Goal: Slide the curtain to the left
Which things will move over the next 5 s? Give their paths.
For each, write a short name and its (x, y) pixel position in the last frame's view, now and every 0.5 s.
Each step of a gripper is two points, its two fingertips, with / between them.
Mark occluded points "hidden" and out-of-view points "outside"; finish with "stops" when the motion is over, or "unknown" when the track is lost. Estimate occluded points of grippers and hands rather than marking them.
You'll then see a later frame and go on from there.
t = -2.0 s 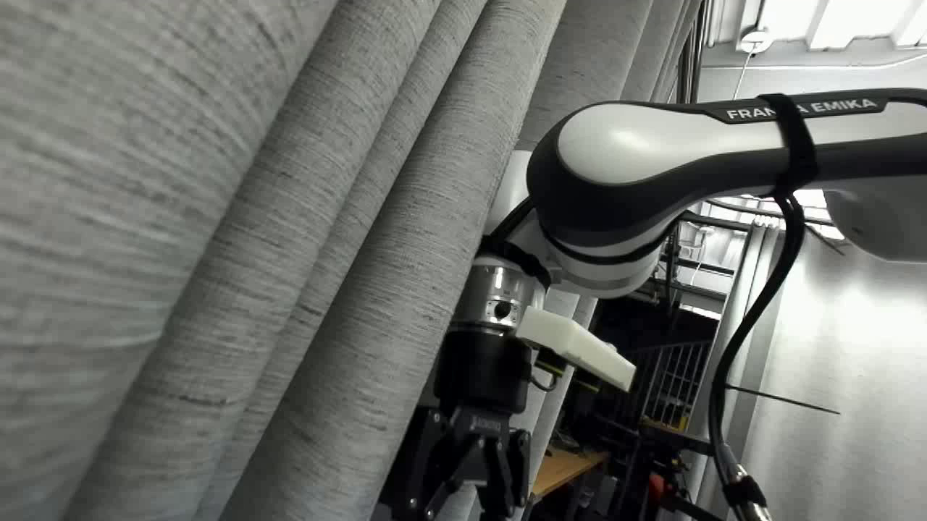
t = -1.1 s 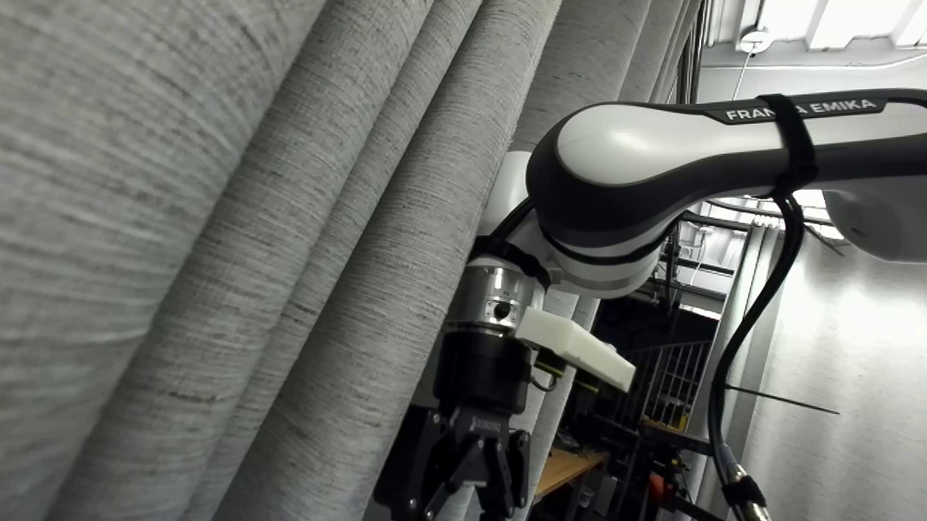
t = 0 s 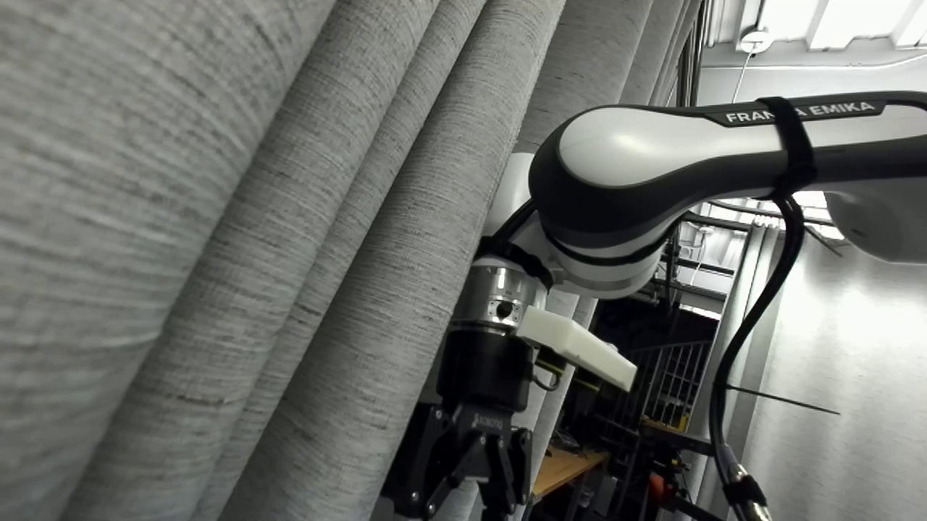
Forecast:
gripper: outside outside outside (633, 495)/(557, 482) (632, 494)/(560, 485) (648, 454)/(595, 458) (603, 408)/(572, 421) (557, 368)/(529, 375) (556, 366)/(527, 372) (538, 328)/(509, 328) (523, 317)/(495, 315)

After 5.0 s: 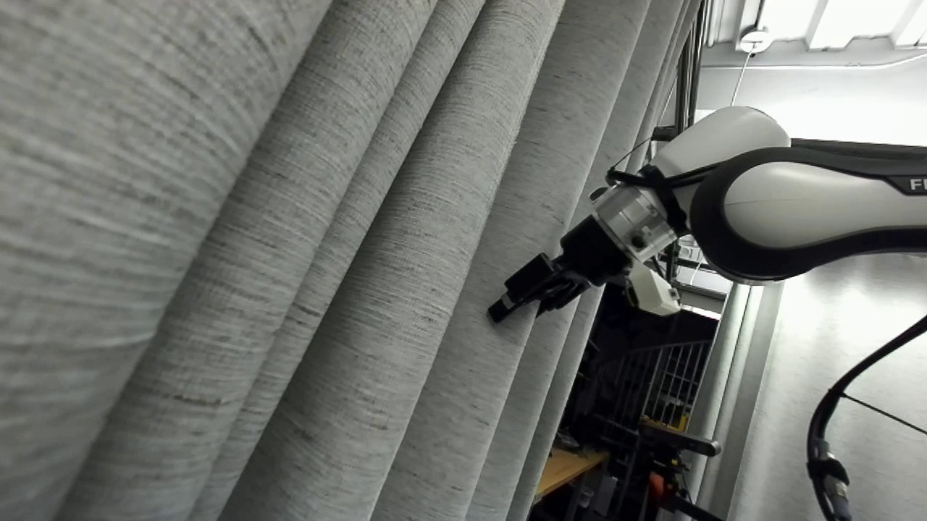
grey fabric curtain: (311, 247) (311, 247) (310, 247) (306, 247) (302, 246) (298, 246) (294, 245) (291, 244) (293, 244) (298, 246) (303, 247)
gripper: (523, 317)/(495, 315) (507, 321)/(496, 320) (479, 313)/(479, 313) (380, 263)/(379, 263) (309, 211)/(309, 212) (279, 177)/(278, 177) (215, 147)/(214, 146) (184, 111)/(183, 111) (149, 75)/(147, 74) (213, 189)/(203, 191) (281, 380)/(246, 422)

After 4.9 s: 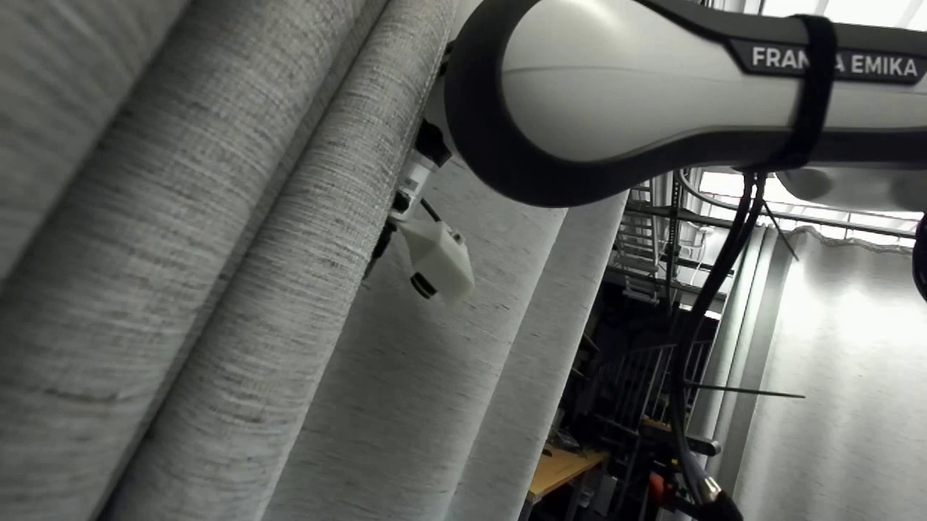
gripper: (265, 369)/(230, 407) (373, 393)/(338, 434) (496, 389)/(472, 400) (623, 379)/(604, 368) (703, 384)/(681, 365) (728, 384)/(709, 365) (726, 384)/(707, 365) (691, 383)/(673, 365) (617, 365)/(598, 348) (590, 349)/(571, 333) (571, 329)/(552, 312)

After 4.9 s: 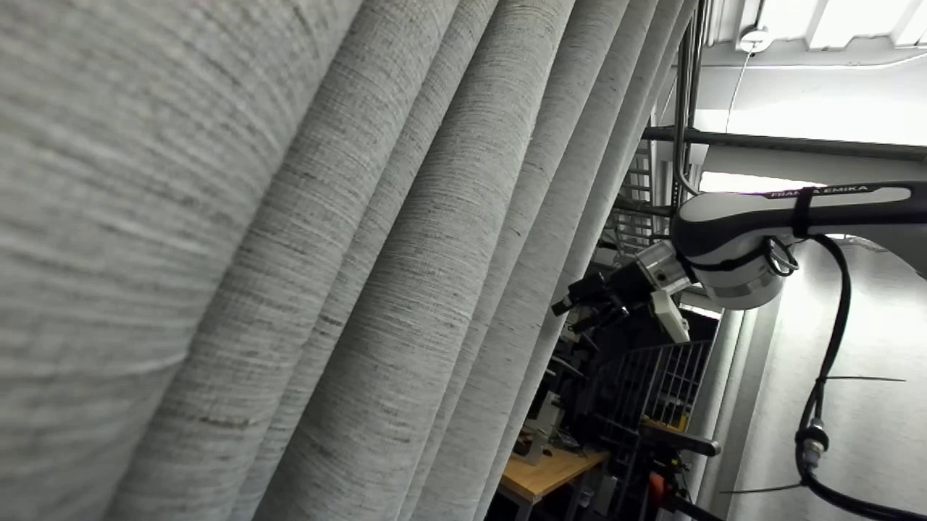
grey fabric curtain: (298, 243) (299, 243) (299, 244) (299, 245) (296, 244) (290, 243) (290, 244) (341, 253) (446, 260) (463, 260) (463, 260)
gripper: (573, 331)/(555, 315) (558, 315)/(539, 299) (558, 314)/(537, 299) (547, 316)/(537, 308) (538, 305)/(537, 305) (517, 271)/(516, 271) (532, 217)/(532, 217) (618, 114)/(619, 113) outside outside outside

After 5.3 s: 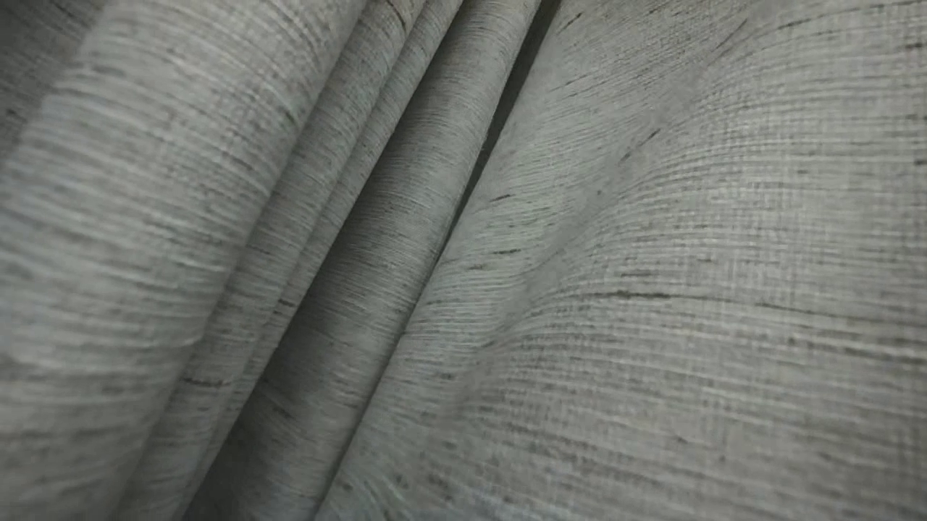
grey fabric curtain: (463, 260) (463, 260) (463, 260) (463, 260) (463, 260) (377, 259) (310, 250) (293, 248) (282, 246) (297, 249) (313, 252)
gripper: outside outside outside outside outside (858, 14)/outside (854, 18)/outside (854, 18)/outside (774, 108)/outside (652, 238)/(664, 183) (620, 280)/(606, 241)

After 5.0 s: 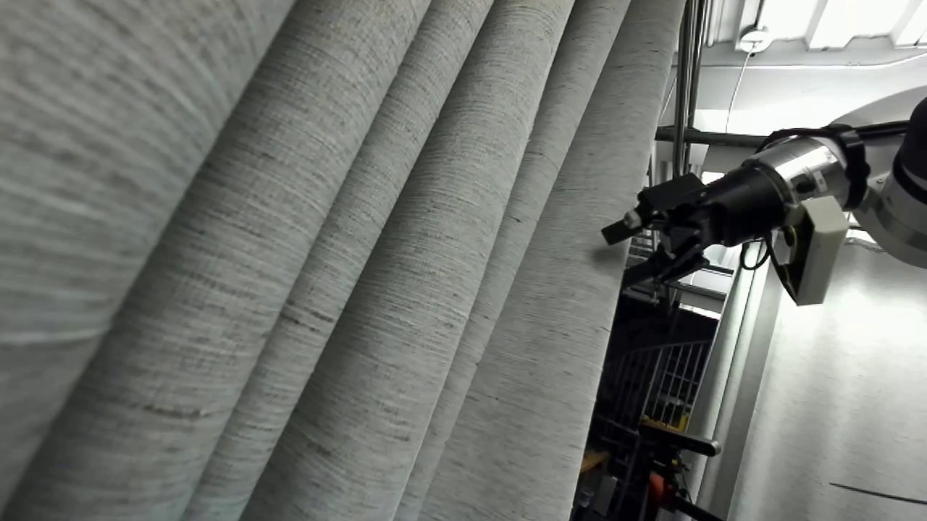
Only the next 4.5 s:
grey fabric curtain: (313, 252) (308, 252) (294, 247) (292, 247) (290, 247) (290, 247) (287, 246) stops
gripper: (620, 280)/(606, 241) (619, 278)/(606, 238) (619, 279)/(605, 239) (602, 280)/(575, 245) (599, 283)/(564, 256) (569, 256)/(538, 228) (535, 239)/(507, 211) (542, 237)/(514, 206) (571, 236)/(545, 201) (557, 254)/(531, 221)

